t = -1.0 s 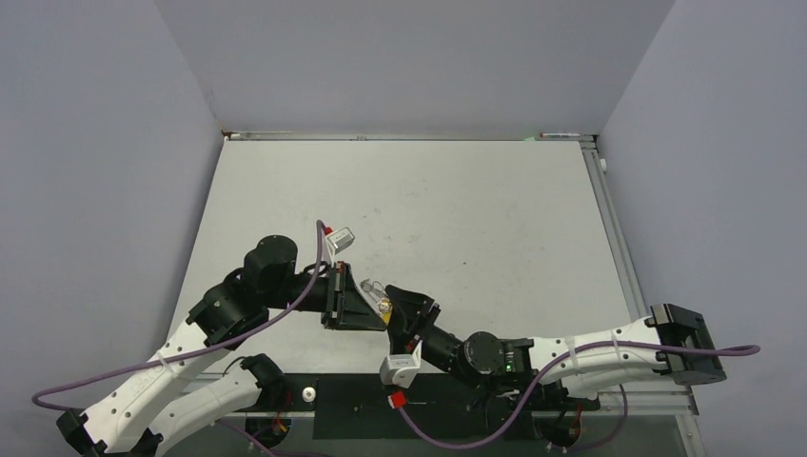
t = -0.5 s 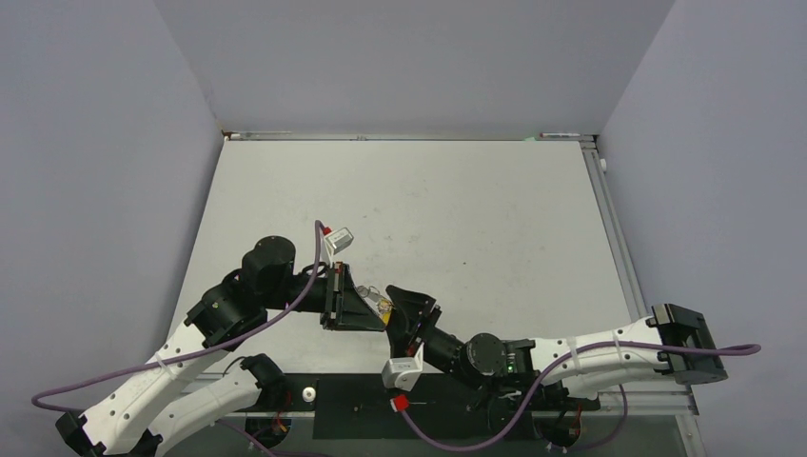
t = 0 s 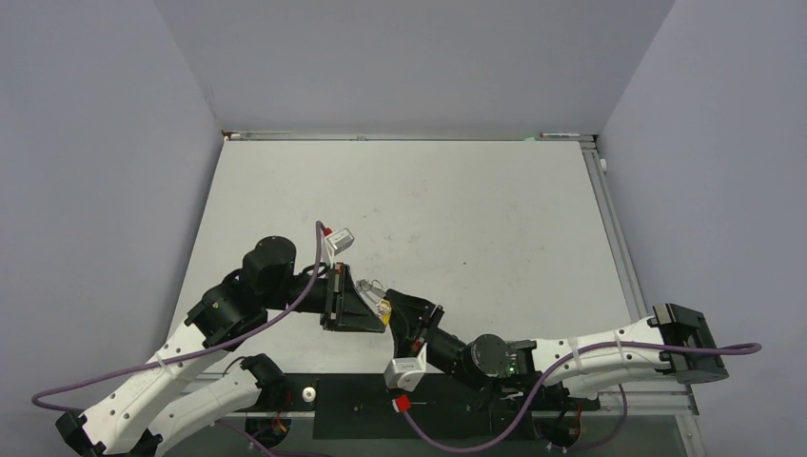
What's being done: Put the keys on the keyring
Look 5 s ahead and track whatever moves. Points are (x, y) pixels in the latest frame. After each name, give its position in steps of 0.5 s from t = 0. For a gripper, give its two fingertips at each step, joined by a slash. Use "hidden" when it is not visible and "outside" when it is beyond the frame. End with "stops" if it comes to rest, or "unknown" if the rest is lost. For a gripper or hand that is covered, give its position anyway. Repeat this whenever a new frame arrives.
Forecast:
metal keyring plate with keys: (372, 302) (379, 314) (394, 323) (392, 305) (390, 307) (387, 309) (388, 307) (388, 311) (377, 301) (369, 295) (378, 303)
yellow-tagged key: (385, 312) hidden (376, 302) (379, 267) (380, 266) hidden (400, 274) hidden (390, 259) (376, 259) (374, 266)
robot's left gripper: (383, 327)/(384, 326) (382, 325)/(386, 323) (332, 269)/(352, 280) (267, 267)/(310, 273) (264, 259)/(308, 266) (267, 259)/(311, 267) (268, 259)/(312, 267) (269, 259)/(313, 268) (276, 264)/(318, 271) stops
robot's right gripper: (382, 299)/(385, 292) (383, 307)/(385, 301) (383, 299)/(386, 292) (386, 269)/(390, 264) (383, 270)/(386, 267) (385, 258)/(406, 254) (395, 242)/(425, 232) (365, 306)/(394, 291) (343, 298)/(369, 281) (327, 310)/(345, 286) (363, 335)/(381, 311)

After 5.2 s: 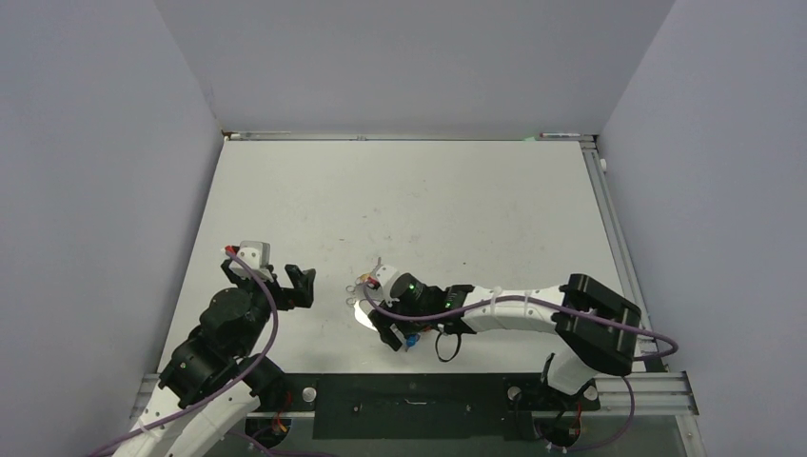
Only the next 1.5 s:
robot's right gripper: (384, 338)/(403, 314) (395, 313)/(419, 290) (436, 260)/(471, 249) (479, 248)/(515, 247)

